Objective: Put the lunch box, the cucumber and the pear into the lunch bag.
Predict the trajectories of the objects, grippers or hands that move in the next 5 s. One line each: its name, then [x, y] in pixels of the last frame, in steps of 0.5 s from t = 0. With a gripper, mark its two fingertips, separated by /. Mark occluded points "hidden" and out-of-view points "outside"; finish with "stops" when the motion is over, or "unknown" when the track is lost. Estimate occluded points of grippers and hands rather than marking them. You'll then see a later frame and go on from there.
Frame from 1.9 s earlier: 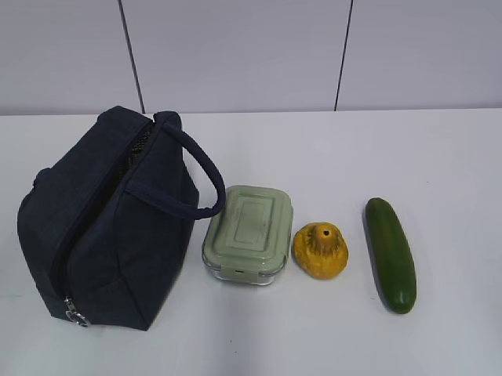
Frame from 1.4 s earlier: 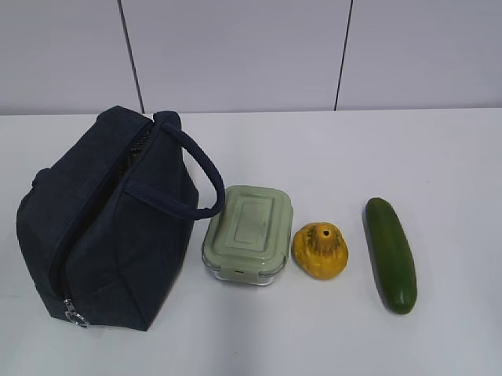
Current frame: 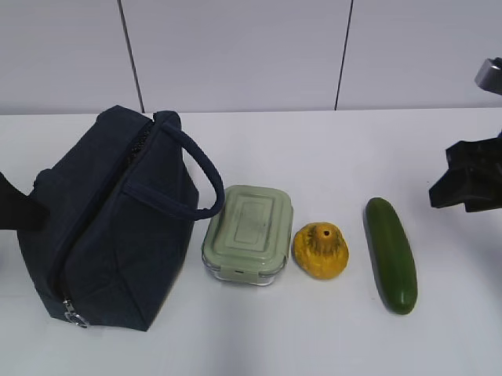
green cucumber: [391, 255] [391, 255] [391, 255] [391, 255] [391, 255] [380, 229] [275, 103] [97, 85] [121, 153] [133, 184] hidden
robot's left gripper: [19, 214]/[41, 220] [61, 223]/[64, 223] [62, 221]/[62, 221] [62, 217]/[62, 217] [62, 216]/[62, 216] [62, 216]/[62, 216] [63, 215]/[63, 215] stops
robot's right gripper: [431, 200]/[461, 205] [408, 190]/[435, 195] [388, 214]/[413, 218] [374, 211]/[408, 207] [368, 239]/[408, 237] [377, 254]/[405, 252] [247, 83]/[272, 90] [65, 72]/[96, 73] [107, 154]/[133, 142] [151, 84]/[187, 74] [297, 165]/[328, 154]

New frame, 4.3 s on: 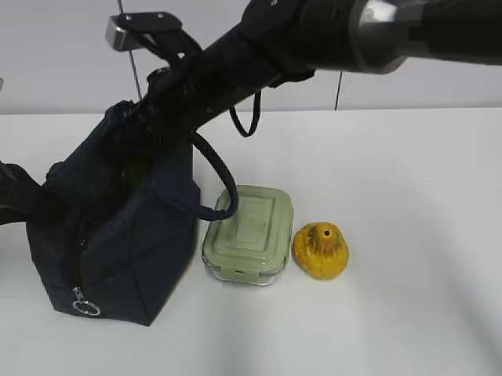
yellow pear: [321, 250] [321, 250] [321, 250] [321, 250] [302, 192] [212, 126] [88, 93] hidden hidden hidden hidden
robot's right gripper: [107, 146]/[143, 129] [275, 132]/[307, 121] [305, 207]/[335, 196] [308, 255]/[337, 237] [338, 237]/[345, 231] [206, 70]/[215, 67] [142, 157]/[150, 152] [140, 170]/[170, 153] [264, 170]/[294, 170] [264, 213]/[296, 232] [255, 227]/[283, 246]

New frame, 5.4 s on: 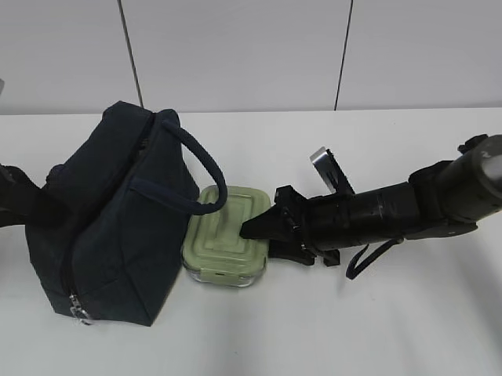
navy lunch bag: [115, 216] [115, 216] [115, 216] [120, 217] [130, 218] [130, 217] [125, 217] [120, 216] [118, 215] [118, 215] [129, 210]
green-lidded lunch box: [227, 236] [263, 171] [202, 92] [128, 100] [173, 185] [173, 194] hidden hidden hidden hidden [148, 213]
robot's right gripper: [245, 235]/[259, 249] [303, 198]/[316, 209] [218, 30]/[234, 44] [144, 100]/[165, 106] [197, 183]/[218, 183] [160, 176]/[184, 176] [167, 133]/[197, 131] [189, 180]/[216, 176] [148, 164]/[177, 168] [154, 168]/[189, 173] [187, 183]/[189, 183]

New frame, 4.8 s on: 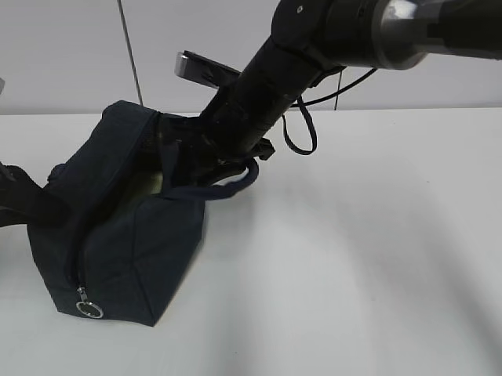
navy lunch bag: [119, 214] [152, 202] [208, 205] stops
green-lidded lunch box: [137, 215] [171, 207] [220, 204] hidden hidden hidden hidden hidden hidden hidden hidden
robot's left gripper: [66, 216]/[66, 216] [81, 197]/[81, 197] [168, 198]/[168, 198] [160, 191]/[177, 195] [136, 158]/[152, 163] [125, 142]/[140, 147] [133, 138]/[147, 144] [104, 192]/[120, 206] [101, 205]/[117, 219] stops
robot's right gripper: [176, 184]/[190, 185] [227, 170]/[228, 171] [268, 184]/[268, 184] [234, 172]/[264, 173] [241, 140]/[272, 139] [235, 133]/[262, 122] [230, 111]/[248, 105] [215, 239]/[235, 222] [207, 334]/[224, 313] [178, 335]/[205, 302] [162, 332]/[189, 300]

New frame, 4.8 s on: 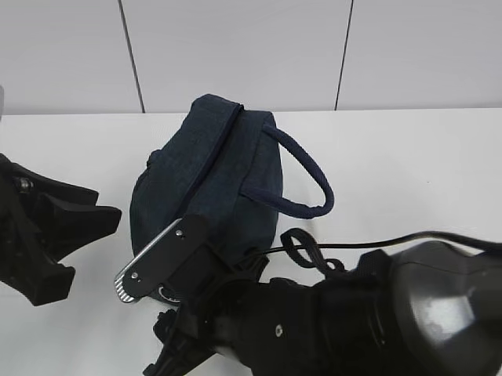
robot's left gripper: [101, 206]/[117, 220] [101, 206]/[117, 221] [101, 206]/[117, 221] [99, 206]/[115, 221] [87, 196]/[104, 211] [88, 188]/[105, 203] [103, 212]/[119, 226] [112, 243]/[125, 254] [108, 204]/[119, 222] [138, 226]/[149, 244] [153, 230]/[154, 231]
robot's right gripper: [163, 328]/[190, 295] [164, 331]/[186, 304] [157, 323]/[175, 302] [171, 311]/[172, 311] [171, 277]/[172, 277] [165, 231]/[165, 231] [174, 196]/[174, 195] [172, 197]/[173, 196] [167, 199]/[168, 198] [165, 200]/[165, 199] [161, 195]/[161, 195]

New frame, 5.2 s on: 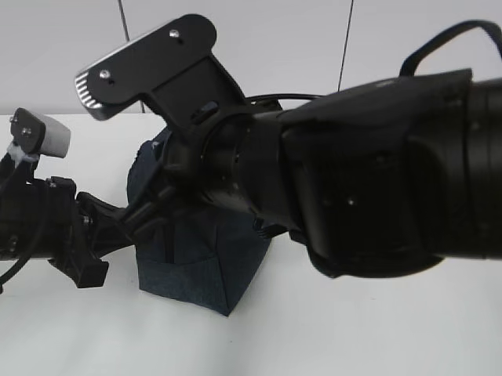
navy lunch bag: [206, 204] [207, 205] [209, 208] [210, 213] stops
robot's left gripper: [154, 229]/[154, 229] [154, 232]/[155, 232] [155, 241]/[155, 242] [153, 242]/[154, 243] [145, 239]/[152, 248] [77, 216]/[97, 236] outside/[23, 221] outside outside stops
robot's right gripper: [162, 161]/[163, 160] [209, 108]/[209, 108] [245, 81]/[245, 81] [270, 117]/[271, 117] [259, 126]/[270, 134] [293, 98]/[314, 96] [400, 148]/[429, 145] outside outside outside outside

